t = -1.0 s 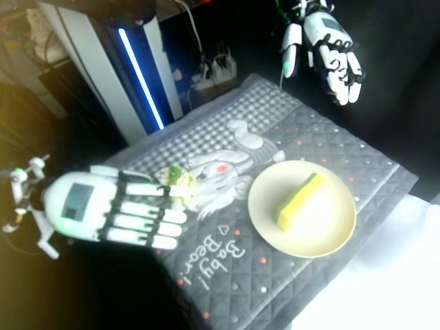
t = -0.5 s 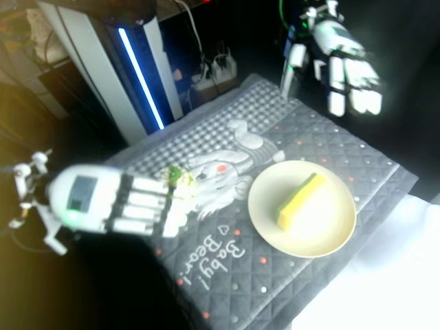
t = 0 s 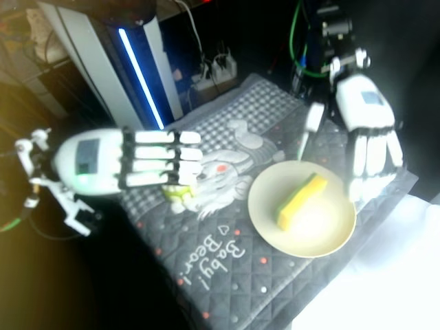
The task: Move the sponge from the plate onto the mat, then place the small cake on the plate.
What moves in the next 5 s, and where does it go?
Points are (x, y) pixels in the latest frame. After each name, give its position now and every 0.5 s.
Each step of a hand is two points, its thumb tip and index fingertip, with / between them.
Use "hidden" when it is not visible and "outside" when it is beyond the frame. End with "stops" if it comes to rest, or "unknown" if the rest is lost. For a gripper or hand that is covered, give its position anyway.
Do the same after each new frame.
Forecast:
yellow and green sponge: (301, 201) (303, 199) (303, 162) (297, 135) (286, 131) (276, 127) stops
small green and white cake: (178, 186) (178, 186) (178, 186) (178, 186) (178, 186) (178, 186) hidden hidden hidden hidden (306, 202)
left robot hand: (158, 157)/(200, 138) (160, 155)/(201, 137) (160, 154)/(202, 139) (161, 151)/(203, 142) (162, 146)/(205, 144) (163, 141)/(207, 147) (165, 157)/(199, 163) (176, 173)/(202, 177) (223, 174)/(254, 174) (270, 174)/(306, 172) (284, 172)/(328, 171)
right robot hand: (299, 159)/(355, 199) (297, 176)/(331, 207) (298, 142)/(326, 167) (289, 110)/(322, 134) (270, 101)/(311, 127) (251, 91)/(300, 120) (249, 88)/(295, 112) (250, 88)/(292, 106) (246, 89)/(288, 108) (243, 90)/(284, 110) (241, 91)/(282, 112)

